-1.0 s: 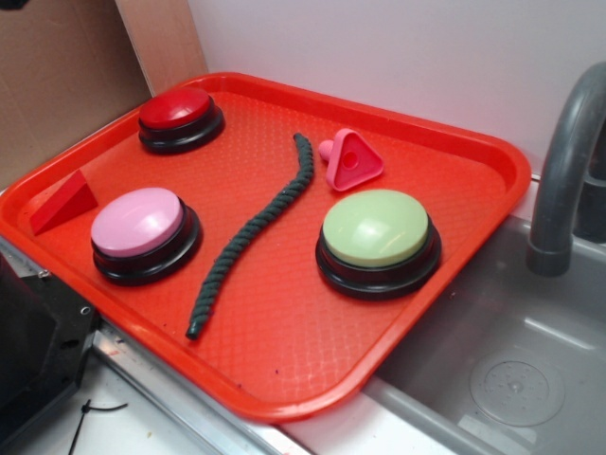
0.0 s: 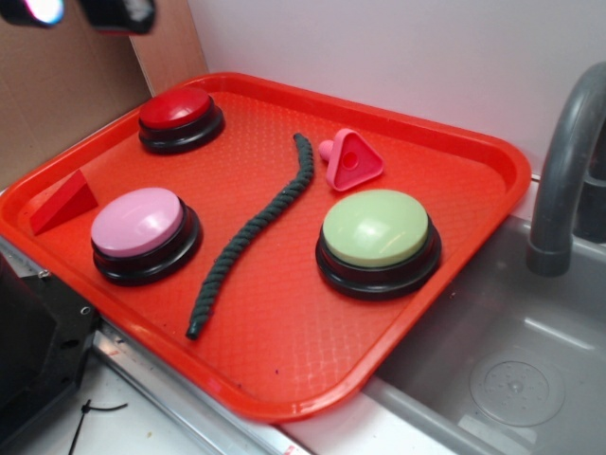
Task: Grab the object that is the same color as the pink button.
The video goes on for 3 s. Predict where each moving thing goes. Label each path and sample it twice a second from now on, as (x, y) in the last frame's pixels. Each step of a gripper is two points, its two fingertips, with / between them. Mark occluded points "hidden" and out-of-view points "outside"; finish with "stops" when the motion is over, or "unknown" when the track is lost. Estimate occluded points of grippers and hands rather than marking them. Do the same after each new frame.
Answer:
pink triangular toy with knob: (350, 159) (350, 159) (350, 159) (352, 159) (357, 159) (342, 155) (324, 150)
robot's right gripper: (62, 30)/(137, 34) (189, 80)/(270, 69) (289, 118)/(364, 104) (328, 151)/(400, 144) (338, 169)/(405, 166) (338, 171)/(402, 173) (281, 113)/(338, 122)

